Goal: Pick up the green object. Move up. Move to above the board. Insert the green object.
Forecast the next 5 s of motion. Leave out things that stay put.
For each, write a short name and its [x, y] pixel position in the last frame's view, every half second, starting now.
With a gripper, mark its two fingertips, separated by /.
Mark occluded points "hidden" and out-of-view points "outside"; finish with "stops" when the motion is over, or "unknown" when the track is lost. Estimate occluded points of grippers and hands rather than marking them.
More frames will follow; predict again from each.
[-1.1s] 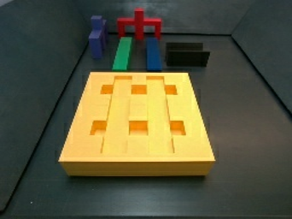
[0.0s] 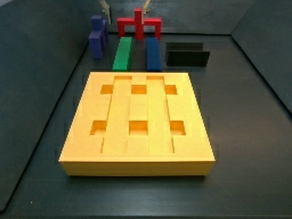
green rectangular block: [123, 55] [123, 55] [123, 55] [123, 55] [121, 55] [120, 54] [119, 51] [117, 46] [115, 41] [109, 5] hidden
robot gripper: [110, 24]/[142, 24] [109, 44]/[140, 44] [108, 54]/[137, 54] [107, 56]/[136, 57] [110, 58]/[130, 58] [113, 56]/[127, 57] [112, 54]/[126, 54] [110, 48]/[125, 49] [107, 41]/[123, 42] [101, 5]/[120, 6] outside

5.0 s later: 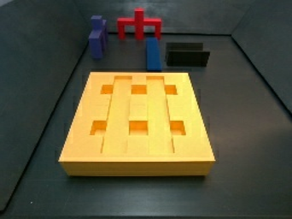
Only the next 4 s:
green rectangular block: hidden hidden hidden hidden [116, 20] [114, 52] [111, 80] [111, 99] [115, 108]
robot gripper: outside outside outside outside [100, 19]/[133, 20] [100, 51]/[130, 52] [97, 79]/[125, 80] [99, 96]/[124, 97] [103, 104]/[128, 105]

